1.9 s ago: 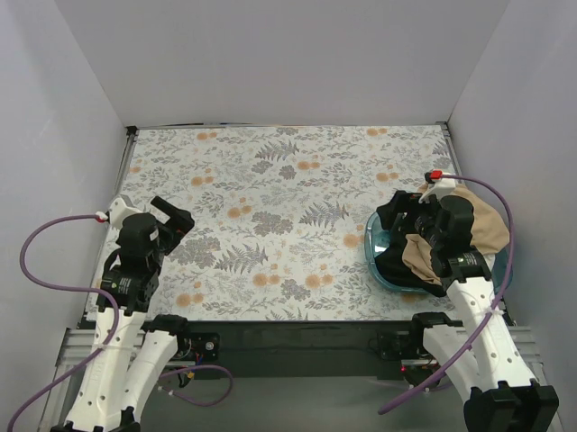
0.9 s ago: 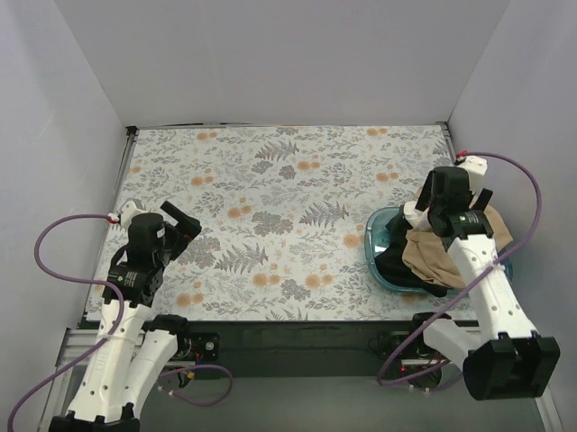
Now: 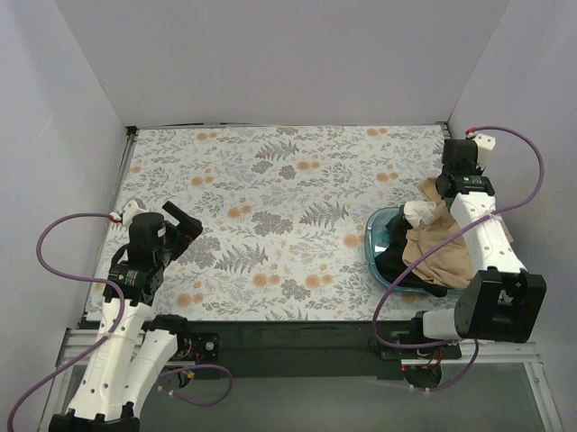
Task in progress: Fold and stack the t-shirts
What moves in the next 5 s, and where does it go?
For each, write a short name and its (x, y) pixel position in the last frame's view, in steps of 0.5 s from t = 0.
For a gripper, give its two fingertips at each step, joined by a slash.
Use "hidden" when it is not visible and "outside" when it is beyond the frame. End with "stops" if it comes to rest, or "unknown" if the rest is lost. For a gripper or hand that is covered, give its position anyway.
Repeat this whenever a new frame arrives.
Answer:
tan t-shirt: (455, 235) (455, 226) (449, 190) (405, 135) (334, 154) (266, 202) (263, 207) (260, 211) stops
robot's left gripper: (176, 245)/(199, 221) (176, 245)/(199, 221) (175, 245)/(198, 221) (178, 243)/(200, 218) (186, 239)/(204, 213) (184, 248)/(201, 221) (194, 254)/(211, 228) (207, 248)/(221, 229) (215, 233)/(222, 225) (223, 225)/(230, 218) (226, 225)/(227, 224)
robot's right gripper: (462, 192)/(462, 192) (481, 172)/(481, 172) (490, 114)/(490, 114) (435, 62)/(435, 62) (310, 81)/(310, 81) (249, 164)/(249, 164) (254, 210)/(274, 190) (296, 232)/(321, 216) (287, 249)/(309, 238) (277, 259)/(298, 249) (274, 256)/(292, 249)

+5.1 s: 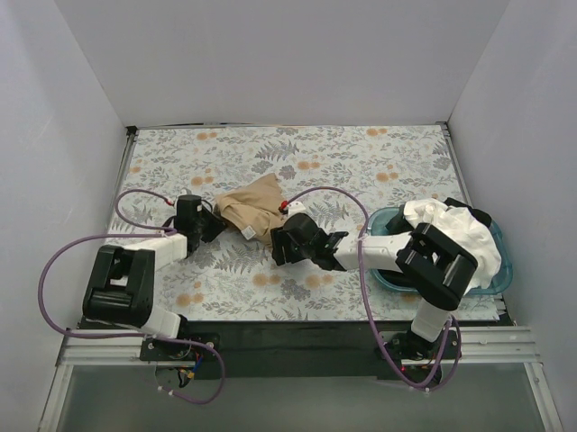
tan t-shirt: (256, 212) (252, 213) (240, 228) (249, 208) (256, 192) (256, 109) (261, 213) (261, 214) (261, 214) (269, 210) (273, 207)
robot's left gripper: (225, 226)/(226, 225) (215, 223)/(216, 222) (189, 196)/(190, 194) (154, 176)/(154, 174) (170, 149)/(171, 148) (134, 76)/(135, 74) (154, 233)/(165, 202) (179, 237)/(189, 208) (189, 254)/(200, 225) (190, 242)/(201, 214) (190, 238)/(202, 211)
robot's right gripper: (273, 255)/(291, 248) (286, 245)/(286, 245) (320, 211)/(320, 211) (375, 177)/(375, 177) (363, 155)/(363, 155) (371, 94)/(371, 94) (335, 234)/(360, 224) (321, 231)/(345, 219) (283, 236)/(303, 223) (308, 222)/(331, 215) (349, 196)/(376, 193)

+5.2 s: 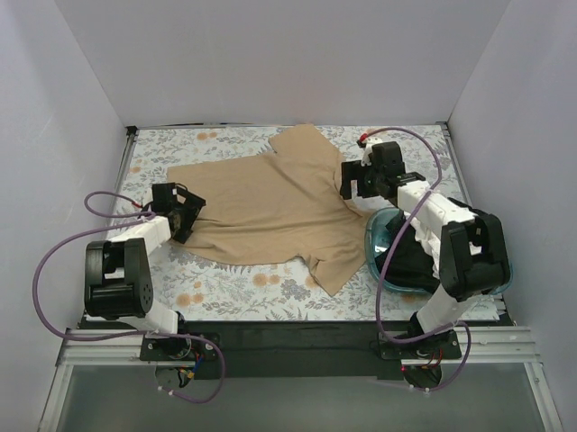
tan t-shirt: (274, 207) (287, 204) (290, 203) (290, 203) (290, 203) (290, 203) (282, 205) (271, 208) (266, 212) stops
robot's left gripper: (191, 231)/(204, 205) (206, 205)/(220, 182) (232, 191)/(253, 174) (211, 218)/(231, 198) (214, 219)/(222, 209) (215, 213)/(216, 212) (203, 226)/(204, 225) (191, 263)/(191, 261) (183, 273)/(189, 260) (168, 284)/(181, 257) (164, 271)/(169, 255)
robot's right gripper: (341, 192)/(366, 188) (307, 232)/(328, 221) (307, 231)/(330, 220) (308, 231)/(330, 221) (309, 233)/(332, 222) (311, 232)/(334, 221) (311, 232)/(335, 221) (310, 232)/(334, 222) (312, 235)/(336, 225) stops

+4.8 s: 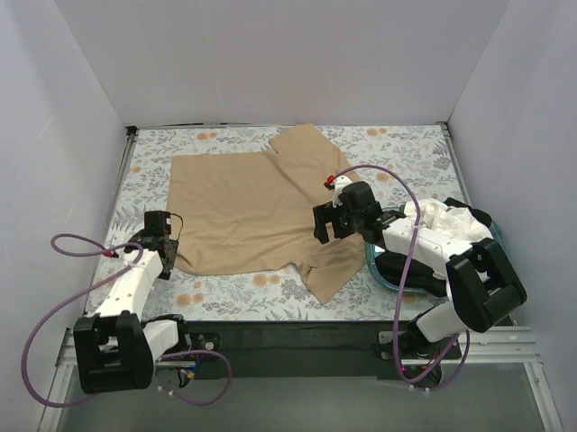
tan t-shirt: (266, 212) (266, 212) (266, 212) (266, 212) (265, 212) (264, 212) (264, 212) (264, 212) (264, 213) (266, 219) (266, 226)
robot's left gripper: (164, 271)/(168, 254) (164, 263)/(167, 252) (163, 258)/(165, 251) (163, 255)/(164, 253) (159, 253)/(159, 251) (159, 269)/(159, 267) (161, 270)/(161, 268) (162, 271)/(162, 269) (158, 273)/(158, 272) (149, 276)/(150, 274) (144, 277)/(145, 275)
robot's right gripper: (315, 233)/(339, 223) (316, 231)/(340, 221) (317, 230)/(341, 220) (318, 230)/(342, 220) (319, 229)/(343, 219) (317, 229)/(342, 221) (301, 266)/(323, 249) (317, 301)/(331, 288) (333, 294)/(333, 294) (353, 308)/(353, 308) (357, 320)/(357, 320)

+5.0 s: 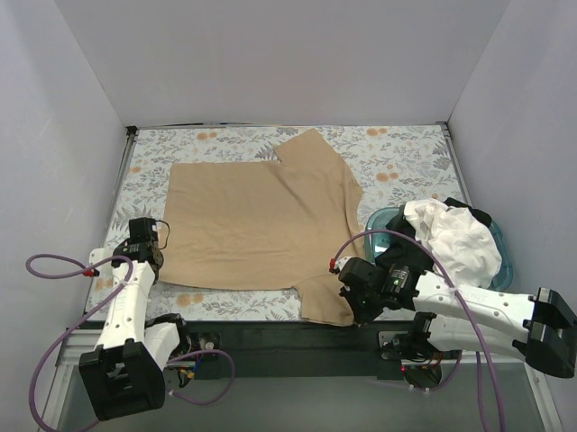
tan t-shirt: (266, 226) (265, 222) (264, 215) (264, 209) (264, 204) (264, 203) (264, 203) (264, 205) (261, 218) (258, 229) (258, 229)
robot's left gripper: (144, 277)/(145, 275) (148, 265)/(148, 263) (151, 249)/(152, 247) (150, 236)/(150, 234) (151, 228)/(151, 227) (154, 237)/(157, 212) (170, 226)/(177, 198) (180, 238)/(190, 211) (166, 255)/(174, 226) (163, 266)/(170, 236) (162, 265)/(170, 236)
robot's right gripper: (357, 320)/(357, 320) (350, 289)/(350, 289) (348, 240)/(348, 240) (346, 209)/(346, 209) (345, 190)/(345, 190) (334, 184)/(349, 175) (322, 201)/(344, 191) (317, 237)/(338, 228) (316, 266)/(338, 254) (315, 279)/(337, 266) (322, 288)/(347, 277)

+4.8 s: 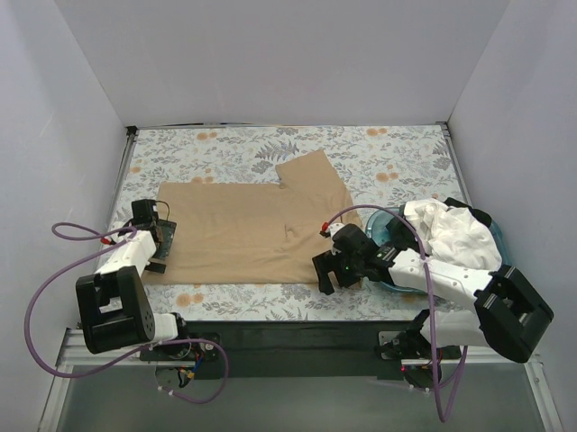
robot's left gripper: (163, 265)/(170, 236) (162, 266)/(169, 236) (158, 236)/(165, 205) (152, 193)/(163, 166) (159, 190)/(169, 176) (158, 190)/(167, 181) (160, 191)/(162, 189) (162, 190)/(163, 189) (165, 190)/(166, 189) stops
robot's right gripper: (320, 289)/(344, 276) (326, 287)/(352, 275) (304, 227)/(330, 213) (311, 199)/(337, 187) (317, 204)/(344, 194) (319, 209)/(345, 199) (320, 204)/(347, 195) (311, 152)/(336, 146) (309, 152)/(332, 148) (306, 154)/(318, 151) (313, 155)/(313, 155)

